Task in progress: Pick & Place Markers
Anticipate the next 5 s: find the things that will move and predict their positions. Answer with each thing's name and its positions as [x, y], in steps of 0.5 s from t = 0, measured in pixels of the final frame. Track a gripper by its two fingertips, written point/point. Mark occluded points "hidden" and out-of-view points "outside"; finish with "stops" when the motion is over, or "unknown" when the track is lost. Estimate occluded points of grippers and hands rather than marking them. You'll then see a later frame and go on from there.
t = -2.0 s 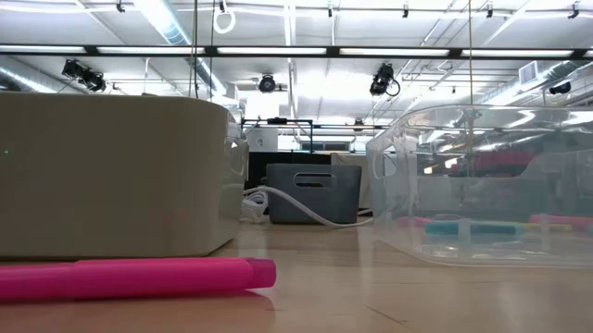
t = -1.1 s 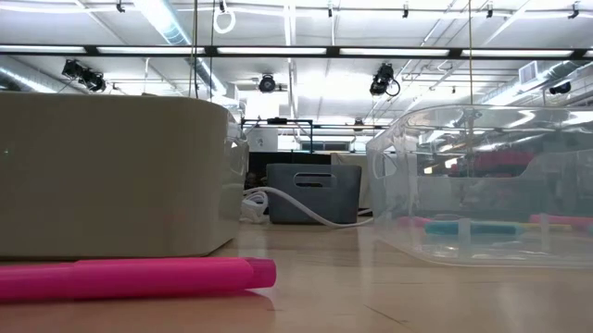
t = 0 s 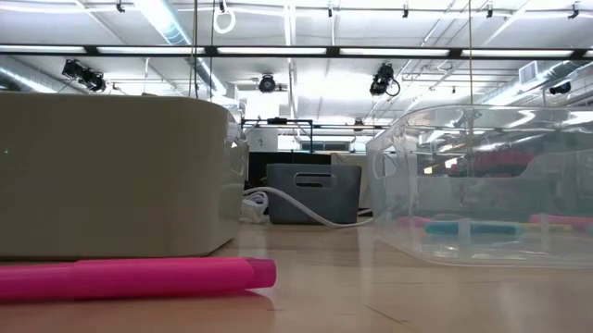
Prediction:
green highlighter: hidden hidden [484, 41] [478, 100] [482, 162] [487, 190] [493, 204] [502, 223] [508, 235] stops
robot's right gripper: outside outside [482, 36]/[479, 40] [469, 111]/[466, 114] [481, 184]/[478, 185] [478, 196]/[473, 198] [489, 194]/[474, 199] [495, 193]/[473, 200] [529, 135]/[510, 153] [542, 54]/[525, 85] [576, 69]/[552, 94]

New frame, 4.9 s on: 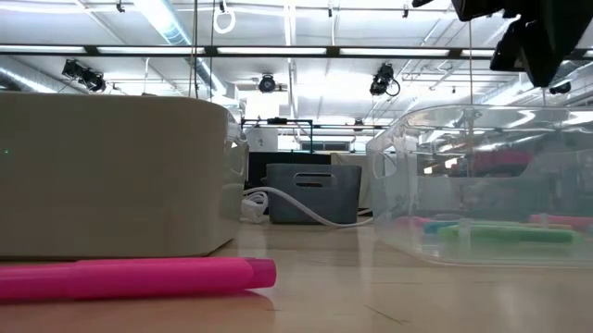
yellow highlighter: [522, 226] [522, 226] [522, 226] [522, 226] [522, 226] [522, 226] [520, 225] [516, 225] [513, 224] [463, 221] [400, 216]
robot's right gripper: [566, 57]/[545, 86] [575, 107]/[543, 118] [523, 124]/[501, 130] [516, 127]/[497, 133] [542, 177]/[519, 178] [550, 191]/[525, 191] [546, 218]/[520, 216] [548, 231]/[527, 229] [540, 230]/[538, 230] [490, 183]/[490, 183] [420, 91]/[420, 91]

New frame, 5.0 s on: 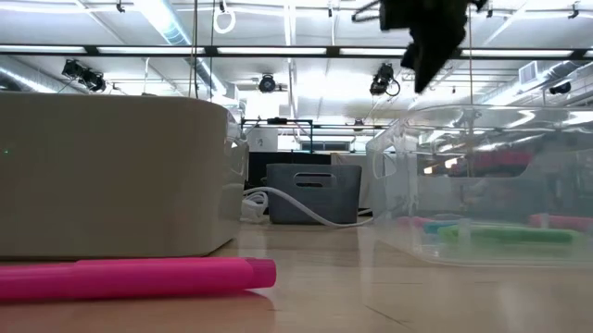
yellow highlighter: [400, 216] [360, 228] [354, 228] [354, 228] [354, 228] [354, 228] [354, 228] [354, 228] [354, 228] [354, 228] [356, 221]
robot's right gripper: [420, 91]/[420, 91] [393, 46]/[393, 46] [394, 41]/[389, 48] [403, 32]/[383, 48] [415, 102]/[385, 105] [375, 127]/[348, 126] [375, 150]/[345, 151] [375, 191]/[343, 191] [371, 211]/[338, 207] [390, 234]/[355, 230] [376, 234]/[363, 232]

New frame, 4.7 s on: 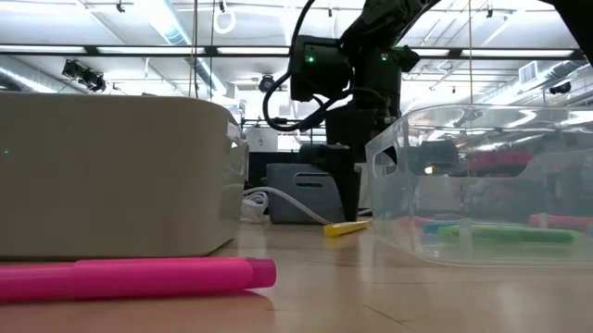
green highlighter: [508, 235] [508, 235] [508, 235] [508, 235] [508, 235] [508, 235] [508, 235] [508, 235] [515, 237] [538, 242] [539, 242]
yellow highlighter: [354, 228] [358, 216] [362, 204] [377, 210] [401, 226] [406, 229] stops
clear plastic bin: [500, 185] [500, 185] [500, 185] [500, 185] [500, 185] [500, 185] [500, 185] [500, 185] [505, 184] [520, 181] [521, 181]
robot's right gripper: [386, 234]/[355, 230] [369, 233]/[367, 233] [366, 215]/[364, 215] [388, 152]/[387, 152] [397, 83]/[397, 83] [399, 83]/[396, 84] [412, 111]/[398, 117] [442, 158]/[421, 162] [458, 197]/[435, 200] [486, 212]/[456, 213] [464, 216]/[439, 213]

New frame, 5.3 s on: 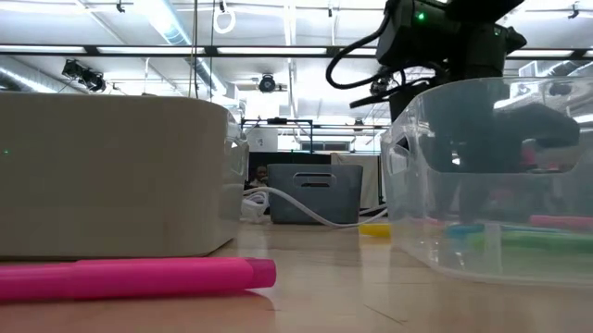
yellow highlighter: [406, 229] [406, 229] [404, 228] [396, 136] [389, 44] hidden hidden hidden hidden hidden hidden
robot's right gripper: [465, 223]/[439, 220] [465, 238]/[444, 233] [454, 236]/[452, 236] [447, 178]/[445, 178] [399, 61]/[398, 62] outside outside outside outside outside outside

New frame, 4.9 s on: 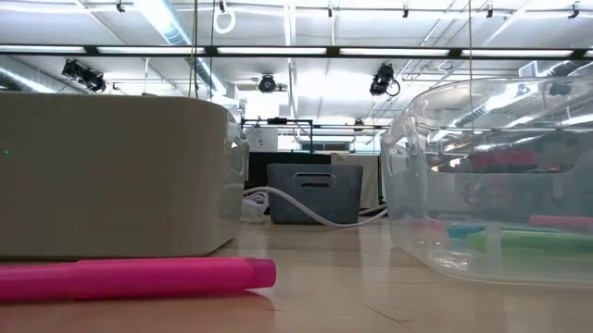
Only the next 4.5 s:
robot's left gripper: outside outside outside outside [124, 106]/[121, 104] [97, 196]/[92, 195] [112, 191]/[83, 186] [176, 87]/[155, 66] outside outside

